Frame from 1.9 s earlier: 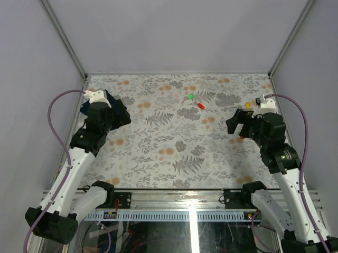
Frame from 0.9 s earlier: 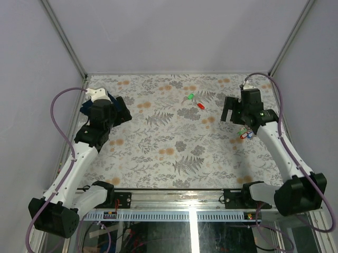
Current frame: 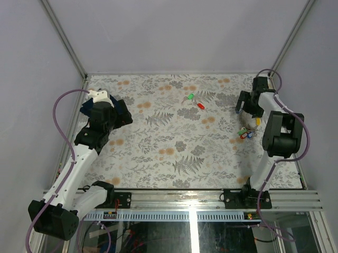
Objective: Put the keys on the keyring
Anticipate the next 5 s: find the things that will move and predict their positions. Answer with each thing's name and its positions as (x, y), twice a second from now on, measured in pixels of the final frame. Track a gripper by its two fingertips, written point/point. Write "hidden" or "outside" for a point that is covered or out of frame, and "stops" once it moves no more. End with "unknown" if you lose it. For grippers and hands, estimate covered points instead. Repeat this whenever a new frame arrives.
large keyring with colored key tags: (248, 122) (248, 122) (248, 122) (247, 122) (244, 124) (226, 129) (203, 146) (192, 160) stops
robot's left gripper: (111, 119)/(130, 114) (113, 119)/(131, 114) (114, 119)/(132, 114) (114, 119)/(132, 114) (114, 119)/(132, 114) (115, 119)/(133, 115) (115, 119)/(133, 115) (114, 120)/(132, 115) (116, 120)/(134, 116) (140, 132)/(157, 131) (151, 135)/(167, 137)
robot's right gripper: (238, 113)/(253, 117) (237, 114)/(250, 117) (236, 116)/(248, 119) (237, 119)/(246, 121) (236, 120)/(243, 121) (217, 126)/(223, 126) (194, 148)/(198, 145) (184, 166)/(192, 159) (188, 149)/(199, 145) (194, 149)/(205, 147) (187, 147)/(198, 144)

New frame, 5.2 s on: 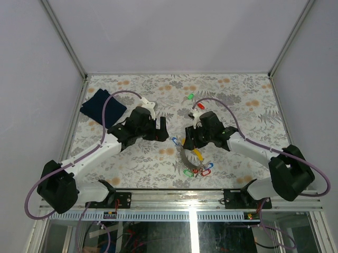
robot's left gripper: (152, 133)/(168, 135) (150, 130)/(166, 132) (150, 129)/(165, 132) (150, 129)/(165, 132) (150, 129)/(165, 131) (149, 127)/(164, 130) (155, 128)/(170, 131) (164, 128)/(171, 138) (160, 124)/(170, 133) (156, 122)/(167, 129) (155, 121)/(167, 127)
robot's right gripper: (184, 148)/(192, 145) (181, 150)/(185, 148) (180, 148)/(183, 147) (180, 148)/(183, 147) (180, 148)/(181, 147) (182, 148)/(182, 148) (187, 147)/(187, 147) (189, 145)/(189, 145) (191, 147)/(194, 145) (191, 146)/(194, 146) (189, 148)/(192, 149)

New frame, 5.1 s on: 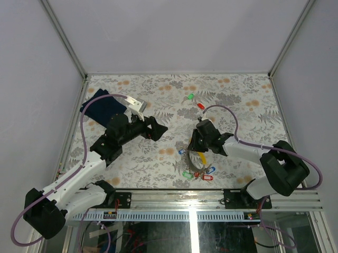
robot's left gripper: (155, 121)/(167, 127) (155, 122)/(167, 128) (155, 122)/(167, 128) (155, 122)/(167, 128) (154, 121)/(166, 128) (159, 126)/(167, 137) (172, 135)/(176, 144) (184, 143)/(186, 149) (187, 145)/(188, 149) (188, 149)/(189, 151) (189, 149)/(189, 149)

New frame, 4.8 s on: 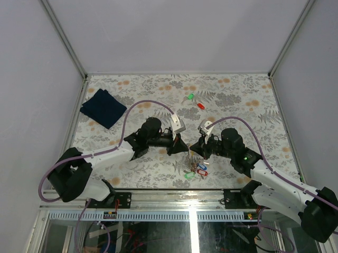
large keyring with colored key tags: (194, 162) (190, 159) (180, 163) (177, 162) (177, 162) (177, 163) (179, 159) (185, 151) (188, 149) stops
robot's left gripper: (189, 149)/(189, 149) (188, 149)/(188, 149) (177, 161)/(177, 161) (174, 163)/(174, 163) (174, 163)/(174, 163) (174, 163)/(174, 163) (174, 161)/(171, 166) (174, 150)/(171, 164) (175, 144)/(174, 156) (177, 138)/(177, 147) (170, 142)/(171, 152)
robot's right gripper: (190, 148)/(190, 148) (191, 146)/(194, 141) (193, 148)/(198, 138) (183, 166)/(185, 149) (178, 160)/(181, 146) (174, 155)/(176, 148) (177, 147)/(178, 144) (185, 139)/(186, 136) (190, 136)/(191, 132) stops

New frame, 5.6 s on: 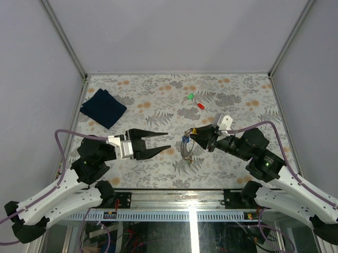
robot's left gripper: (170, 136)/(172, 146) (162, 122)/(170, 140) (159, 114)/(171, 134) (162, 118)/(173, 138) (167, 136)/(175, 157) (167, 132)/(174, 148) (174, 137)/(179, 150) (177, 140)/(180, 150) (178, 141)/(179, 146) stops

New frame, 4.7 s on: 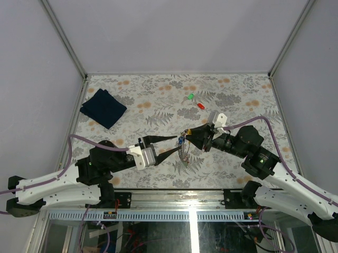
large keyring with colored key tags: (184, 147) (183, 146) (183, 146) (183, 147) (183, 147) (183, 148) (182, 152) (180, 156) stops
robot's left gripper: (179, 139)/(182, 147) (179, 141)/(181, 145) (178, 142)/(179, 144) (178, 141)/(179, 143) (180, 140)/(181, 144) (180, 143)/(180, 143) (182, 146)/(182, 146) (182, 146)/(182, 146) stops
robot's right gripper: (183, 135)/(185, 132) (184, 134)/(185, 131) (183, 134)/(185, 131) (183, 135)/(184, 131) (183, 135)/(184, 132) (183, 136)/(184, 132) (187, 138)/(189, 131) (193, 144)/(194, 137) (185, 147)/(185, 141) (182, 148)/(182, 143) (182, 147)/(182, 147)

